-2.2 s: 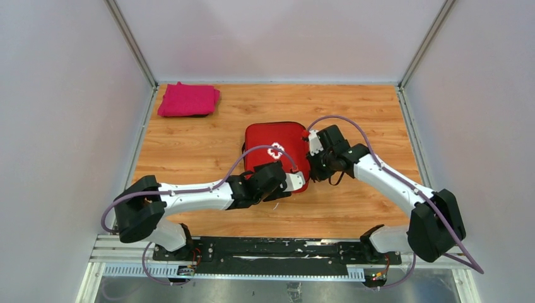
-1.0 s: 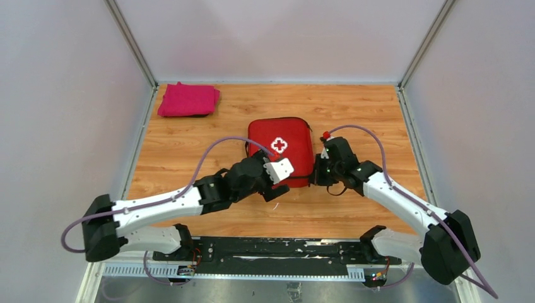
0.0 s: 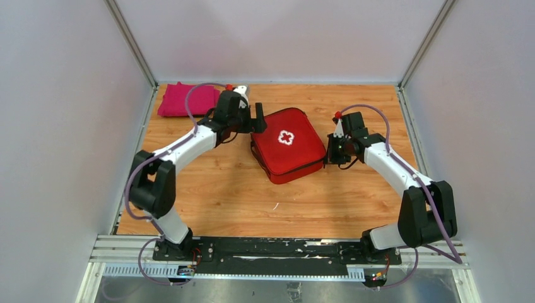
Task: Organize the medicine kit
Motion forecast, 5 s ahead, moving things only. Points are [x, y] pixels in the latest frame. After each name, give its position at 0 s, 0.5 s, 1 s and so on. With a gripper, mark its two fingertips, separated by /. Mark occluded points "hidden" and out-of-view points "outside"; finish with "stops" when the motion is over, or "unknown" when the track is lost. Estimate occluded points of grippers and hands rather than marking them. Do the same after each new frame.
red first-aid kit: [288, 145] [288, 148] [286, 152] [280, 151] [274, 151] stops
robot's left gripper: [246, 125]/[267, 126] [253, 126]/[268, 127] [250, 147]/[264, 147] [228, 159]/[250, 160] [247, 155]/[264, 175] [275, 159]/[278, 186] [281, 161]/[283, 182] [280, 161]/[284, 179] [280, 159]/[284, 178] stops
robot's right gripper: [324, 162]/[324, 162] [325, 163]/[325, 163] [328, 166]/[328, 166] [326, 159]/[326, 159] [313, 134]/[313, 134] [310, 137]/[310, 137] [311, 141]/[311, 141] [316, 144]/[316, 144] [306, 166]/[306, 166] [297, 174]/[297, 174] [293, 181]/[293, 181]

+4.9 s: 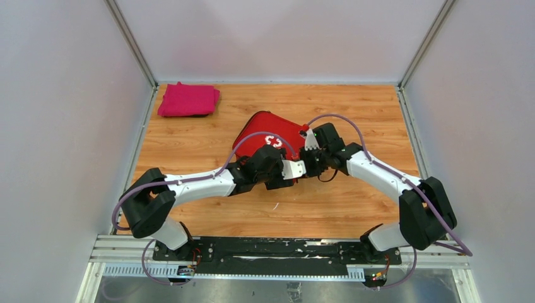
red first-aid kit: [273, 148] [278, 149] [283, 149] [288, 143] [293, 138] [292, 139] [281, 143] [272, 144] [266, 142] stops
robot's left gripper: [277, 157]/[282, 177] [277, 157]/[282, 178] [277, 146]/[286, 173] [246, 121]/[267, 129] [252, 125]/[268, 122] [260, 127]/[265, 125] [243, 153]/[249, 150] [218, 146]/[239, 145] [255, 141]/[271, 159] [271, 146]/[281, 164] [265, 145]/[276, 159]
robot's right gripper: [295, 177]/[295, 177] [289, 185]/[289, 185] [307, 179]/[307, 179] [328, 160]/[328, 160] [326, 158]/[326, 158] [326, 158]/[326, 158] [322, 149]/[322, 149] [310, 145]/[310, 145] [305, 136]/[305, 136] [305, 138]/[305, 138] [306, 141]/[306, 141]

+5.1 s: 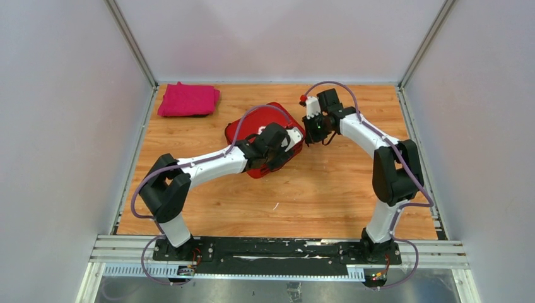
red first-aid kit: [265, 139] [272, 136] [271, 136] [271, 135] [284, 138] [289, 139] [292, 140] [273, 144] [266, 148] stops
robot's left gripper: [265, 145]/[276, 158] [266, 145]/[275, 156] [265, 145]/[274, 156] [268, 144]/[281, 157] [261, 129]/[279, 145] [249, 126]/[269, 130] [254, 140]/[270, 141] [241, 163]/[258, 165] [230, 156]/[251, 164] [263, 159]/[274, 178] [263, 158]/[272, 175]
robot's right gripper: [306, 142]/[306, 142] [309, 150]/[309, 150] [299, 156]/[299, 156] [282, 157]/[282, 157] [309, 153]/[309, 153] [325, 149]/[325, 149] [321, 147]/[321, 147] [300, 136]/[300, 136] [294, 137]/[294, 137] stops

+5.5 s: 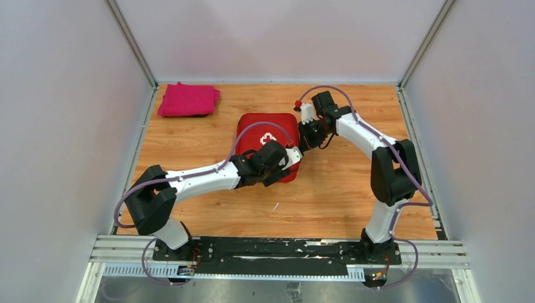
red first-aid kit: [267, 147] [268, 147] [272, 147] [278, 147] [285, 139] [278, 134] [268, 139] [263, 146] stops
robot's left gripper: [263, 158]/[272, 174] [263, 158]/[272, 173] [261, 158]/[271, 174] [263, 145]/[279, 166] [238, 125]/[260, 132] [235, 126]/[256, 130] [226, 140]/[247, 142] [215, 146]/[239, 149] [268, 150]/[286, 165] [274, 154]/[291, 170] [273, 158]/[287, 171]
robot's right gripper: [300, 151]/[300, 151] [301, 168]/[301, 168] [290, 178]/[290, 178] [306, 172]/[306, 172] [325, 146]/[325, 146] [315, 135]/[315, 135] [305, 136]/[305, 136] stops

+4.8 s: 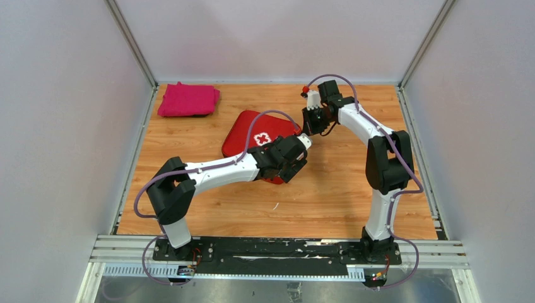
red first-aid kit: [262, 146] [266, 145] [269, 144] [270, 144] [275, 142] [283, 136] [280, 134] [276, 131] [270, 135] [263, 141] [263, 141]
robot's left gripper: [273, 157]/[288, 171] [272, 159]/[285, 171] [273, 160]/[284, 171] [273, 160]/[285, 171] [257, 148]/[277, 160] [236, 139]/[258, 145] [241, 147]/[261, 150] [229, 134]/[248, 132] [241, 136]/[252, 135] [216, 149]/[236, 146] [250, 147]/[267, 163]
robot's right gripper: [303, 137]/[303, 137] [307, 144]/[307, 144] [306, 156]/[306, 156] [291, 170]/[291, 170] [302, 164]/[302, 164] [318, 137]/[318, 137] [311, 136]/[311, 136] [308, 137]/[308, 137] [307, 139]/[307, 139] [298, 145]/[298, 145] [298, 145]/[298, 145]

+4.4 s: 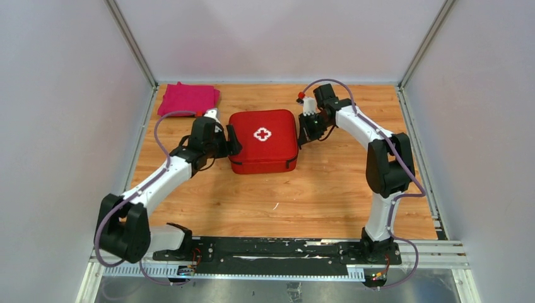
robot's left gripper: [223, 150]/[241, 146] [240, 142]/[259, 154] [262, 153]/[271, 172] [262, 153]/[269, 168] [263, 154]/[269, 167] [263, 155]/[270, 167] [260, 154]/[267, 167] [257, 154]/[264, 166] [257, 151]/[266, 166] [236, 139]/[258, 151] [222, 147]/[241, 142]
robot's right gripper: [298, 144]/[298, 144] [298, 145]/[298, 145] [298, 145]/[298, 145] [300, 149]/[300, 149] [302, 160]/[302, 160] [295, 170]/[295, 170] [286, 169]/[286, 169] [280, 170]/[280, 170] [274, 169]/[274, 169] [286, 164]/[286, 164] [288, 163]/[288, 163]

